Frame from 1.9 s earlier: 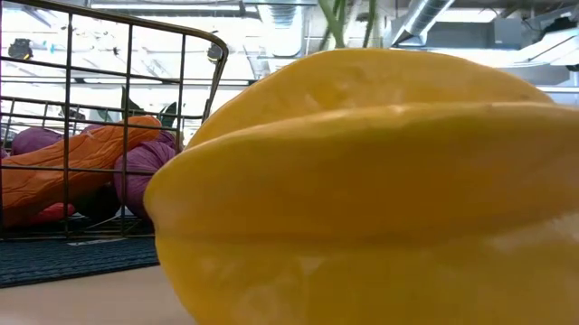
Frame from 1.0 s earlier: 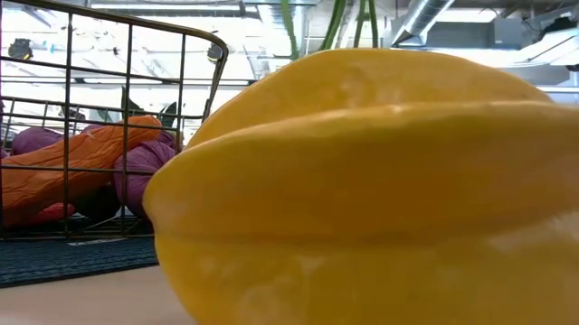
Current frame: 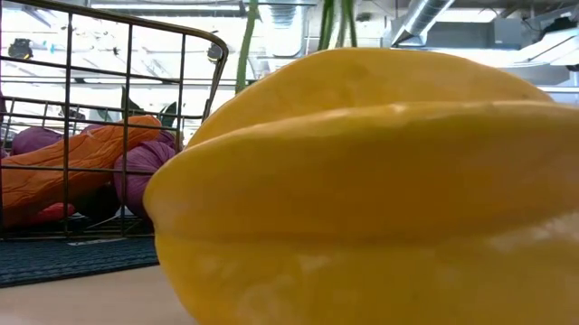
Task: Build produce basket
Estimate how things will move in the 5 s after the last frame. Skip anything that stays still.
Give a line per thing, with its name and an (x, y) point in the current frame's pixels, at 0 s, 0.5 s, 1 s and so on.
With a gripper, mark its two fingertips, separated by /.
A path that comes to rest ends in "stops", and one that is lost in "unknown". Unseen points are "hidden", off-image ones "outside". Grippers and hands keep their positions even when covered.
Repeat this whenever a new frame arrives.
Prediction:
bundle of green long beans: (308, 23) (295, 24) (283, 26) (277, 27) (275, 30) (263, 32) (298, 26) (323, 23) (337, 21) (354, 20) (348, 20)

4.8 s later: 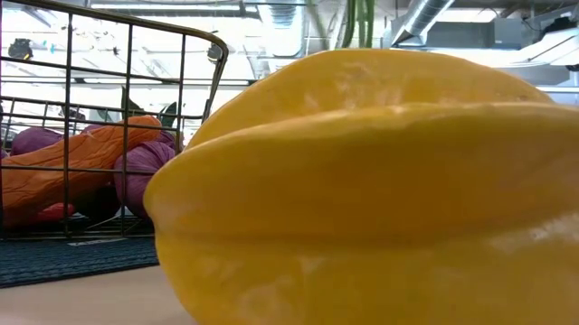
bundle of green long beans: (351, 20) (343, 20) (327, 20) (321, 20) (320, 20) (317, 21) (309, 22) (304, 22) (292, 25) (248, 30) (200, 29)

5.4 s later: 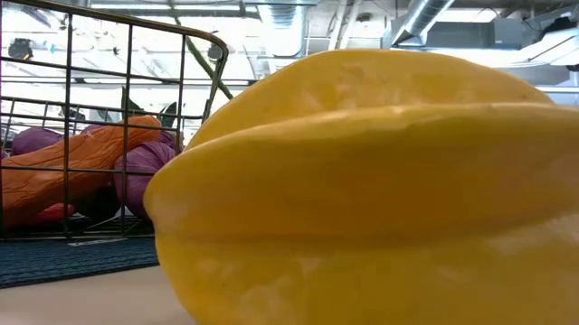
bundle of green long beans: (181, 18) hidden (10, 10) (36, 21) (62, 15) (150, 23) (129, 28) (30, 56) (22, 89) (14, 122) (32, 134)
wire basket: (98, 128) (98, 128) (98, 128) (98, 128) (98, 128) (98, 128) (98, 128) (101, 129) (114, 131) (128, 133) (136, 134)

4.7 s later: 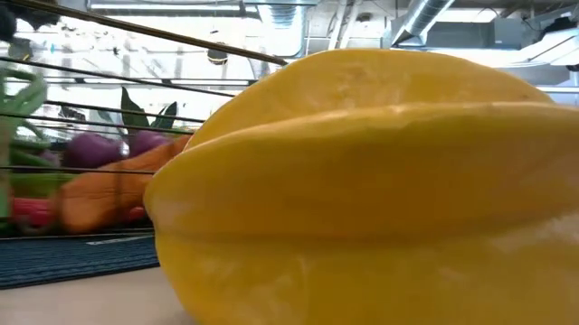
bundle of green long beans: (11, 135) (46, 133) (81, 131) (90, 140) stops
wire basket: (134, 134) (137, 134) (140, 134) (140, 134) (140, 134) (140, 134) (140, 134) (140, 134) (140, 134) (142, 134) (147, 135)
robot's left gripper: outside outside (69, 0)/outside (182, 1)/outside (212, 4)/outside (205, 5)/outside outside outside stops
robot's right gripper: outside outside outside outside outside outside (520, 28)/(534, 83) (446, 131)/(468, 155) (494, 188)/(498, 200) (405, 175)/(430, 205) (411, 292)/(437, 292)

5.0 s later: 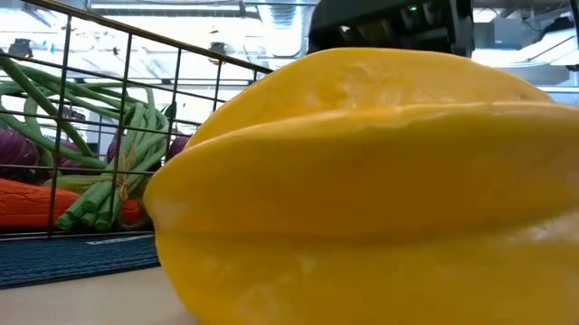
bundle of green long beans: (90, 138) (90, 138) (90, 138) (91, 137) (94, 134) (97, 130) stops
green cucumber: hidden hidden (380, 5) hidden hidden (252, 56) (249, 56) (246, 57) (253, 79) (242, 99) (231, 118)
robot's right gripper: (411, 292)/(437, 292) (454, 237)/(463, 247) outside outside (175, 21)/(186, 41) (252, 89)/(263, 101) (225, 61)/(235, 75) (225, 61)/(236, 74) (243, 95)/(255, 105) (235, 89)/(252, 106) (233, 50)/(268, 89)

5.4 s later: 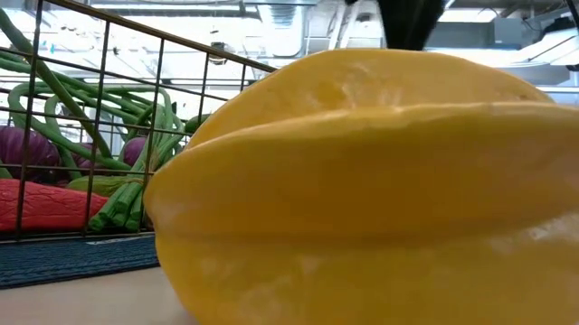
robot's right gripper: (395, 69)/(411, 78) (479, 60)/(497, 64) (516, 12)/(523, 46) (507, 27)/(512, 54) (483, 49)/(484, 80) (462, 104)/(455, 124) (476, 155)/(441, 163) (461, 181)/(431, 188) (488, 208)/(456, 214) (483, 216)/(467, 219) (415, 114)/(411, 122)

